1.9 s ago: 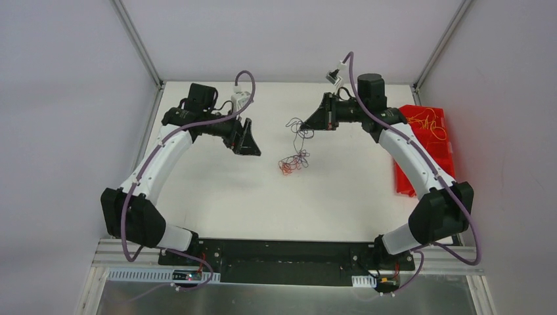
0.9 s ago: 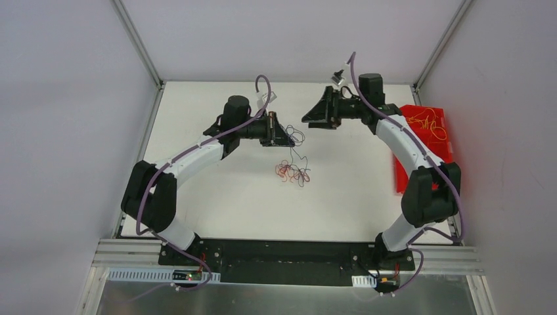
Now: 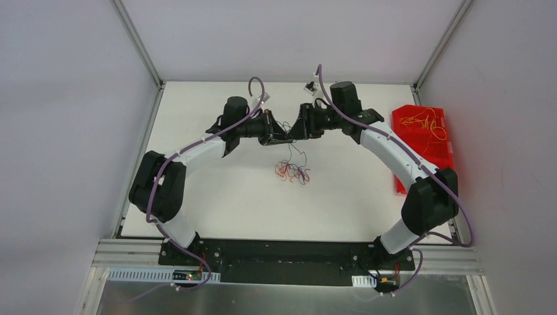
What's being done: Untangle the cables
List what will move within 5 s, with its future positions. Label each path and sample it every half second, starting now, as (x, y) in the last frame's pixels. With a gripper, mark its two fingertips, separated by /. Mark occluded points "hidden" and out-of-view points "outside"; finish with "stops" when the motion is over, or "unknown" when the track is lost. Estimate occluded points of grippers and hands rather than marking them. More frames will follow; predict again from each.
purple cable: (292, 149) (292, 151) (243, 139) (218, 162) (205, 163) (207, 165) (226, 141) (261, 149) (279, 149) (285, 153) (307, 143)
black cable: (296, 162) (296, 163) (325, 128) (337, 109) (358, 89) (388, 71) (372, 71) (330, 159) (314, 169) stops
orange cable: (289, 172) (289, 172) (281, 163) (273, 162) (294, 154) (373, 136) (360, 137) (338, 154) stops
robot's left gripper: (293, 140)/(293, 140) (291, 144)/(291, 144) (220, 142)/(220, 142) (192, 168)/(192, 168) (173, 175)/(173, 175) (183, 167)/(183, 167) (216, 132)/(216, 132) (250, 141)/(250, 141) (279, 141)/(279, 141) (289, 144)/(289, 144) (291, 137)/(294, 139)
robot's right gripper: (286, 138)/(291, 137) (290, 134)/(290, 134) (371, 98)/(371, 98) (409, 50)/(409, 50) (452, 23)/(452, 23) (415, 29)/(415, 29) (391, 5)/(391, 5) (337, 132)/(343, 133) (305, 151)/(312, 136) (283, 164)/(288, 144) (302, 143)/(302, 143)

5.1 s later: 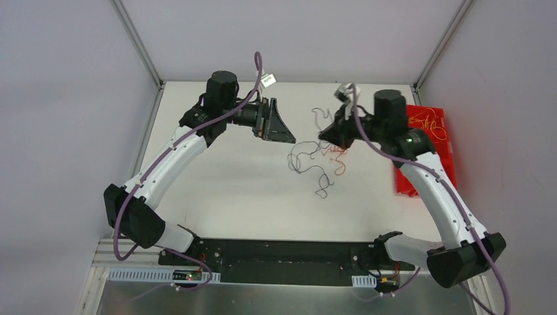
purple cable: (311, 141) (387, 152) (420, 174) (422, 176) (417, 178) (418, 179) (420, 179) stops
black cable: (312, 169) (312, 169) (312, 169) (312, 169) (312, 169) (312, 169) (312, 169) (312, 169) (318, 170) (360, 157) (402, 149)
robot's left gripper: (289, 136)/(296, 139) (279, 142)/(290, 145) (277, 144)/(287, 148) (278, 145)/(288, 150) (276, 147)/(286, 152) (273, 147)/(283, 152) (268, 144)/(282, 147) (263, 148)/(278, 148) (248, 142)/(264, 138) stops
robot's right gripper: (318, 135)/(318, 135) (412, 127)/(412, 127) (436, 145)/(436, 145) (439, 169)/(439, 169) (438, 174)/(438, 174) (433, 179)/(439, 169) (383, 145)/(398, 136) (314, 169)/(325, 164) (313, 170)/(313, 170) (356, 111)/(356, 111) (421, 132)/(421, 132)

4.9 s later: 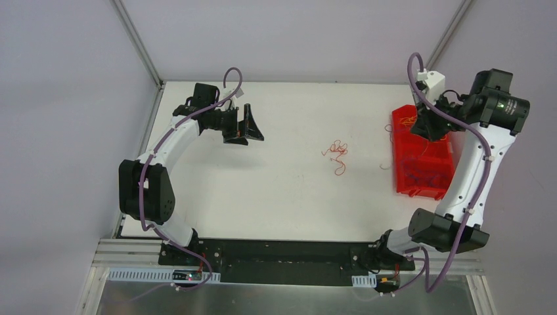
black cable: (396, 146) (443, 165) (433, 172) (424, 176) (419, 175) (409, 176) (405, 176) stops
robot's left gripper: (249, 142)/(264, 137) (250, 143)/(264, 138) (251, 144)/(264, 139) (251, 146)/(265, 141) (251, 146)/(265, 141) (251, 146)/(265, 141) (251, 144)/(264, 141) (260, 149)/(274, 148) (262, 149)/(275, 146) (265, 148)/(278, 144) (267, 149)/(279, 144)
robot's right gripper: (412, 130)/(412, 130) (458, 149)/(458, 149) (466, 161)/(466, 161) (456, 158)/(456, 158) (437, 152)/(437, 152) (437, 165)/(441, 159) (417, 146)/(428, 140) (376, 169)/(386, 168) (377, 169)/(387, 168) (373, 172)/(382, 172) (375, 174)/(375, 174)

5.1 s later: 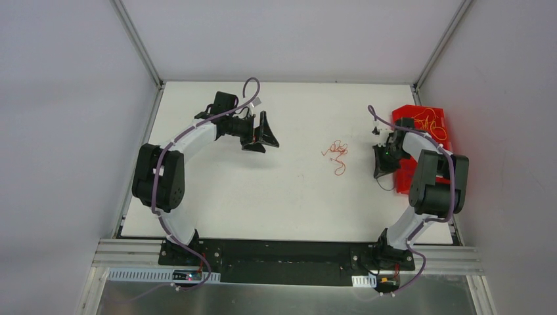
black cable: (401, 178) (419, 173) (419, 176) hidden hidden hidden hidden hidden hidden hidden hidden
robot's right gripper: (375, 176)/(375, 176) (414, 165)/(414, 165) (423, 181)/(423, 181) (412, 172)/(419, 169) (401, 170)/(409, 167) (398, 171)/(404, 169) (405, 172)/(405, 172) (413, 170)/(413, 170) (413, 172)/(417, 171) (376, 149)/(393, 145) (338, 161)/(352, 147)

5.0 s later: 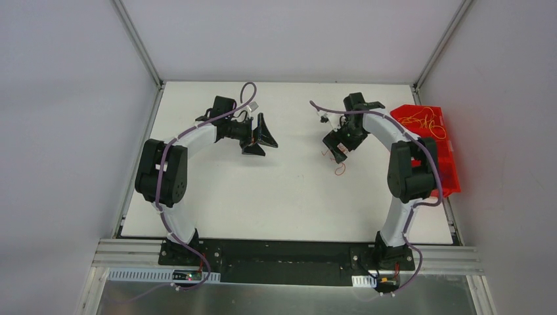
orange cable: (335, 157) (337, 142) (354, 132) (426, 143) (421, 137) hidden hidden hidden hidden hidden hidden
robot's right gripper: (338, 162)/(352, 148) (337, 148)/(340, 145) (356, 121)/(356, 121) (437, 140)/(437, 140) (431, 138)/(431, 138) (433, 147)/(433, 147) (427, 141)/(435, 141) (434, 119)/(444, 121) (424, 132)/(434, 133) (422, 134)/(428, 135) (425, 125)/(425, 125)

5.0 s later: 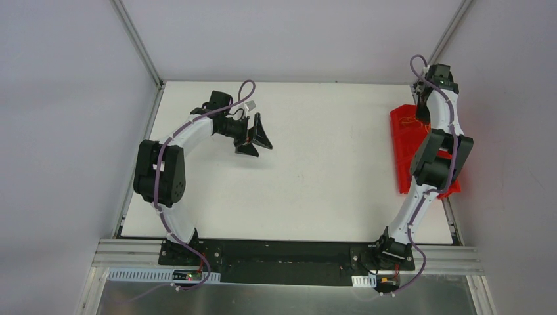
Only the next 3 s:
robot's left gripper: (260, 153)/(273, 146) (260, 154)/(273, 146) (260, 154)/(272, 147) (259, 154)/(271, 147) (257, 154)/(271, 147) (220, 126)/(238, 120) (190, 137)/(212, 132)
robot's right gripper: (426, 123)/(426, 123) (414, 114)/(414, 114) (410, 113)/(412, 113) (405, 113)/(422, 117) (406, 105)/(431, 109) (388, 97)/(414, 102) (356, 148)/(376, 155)

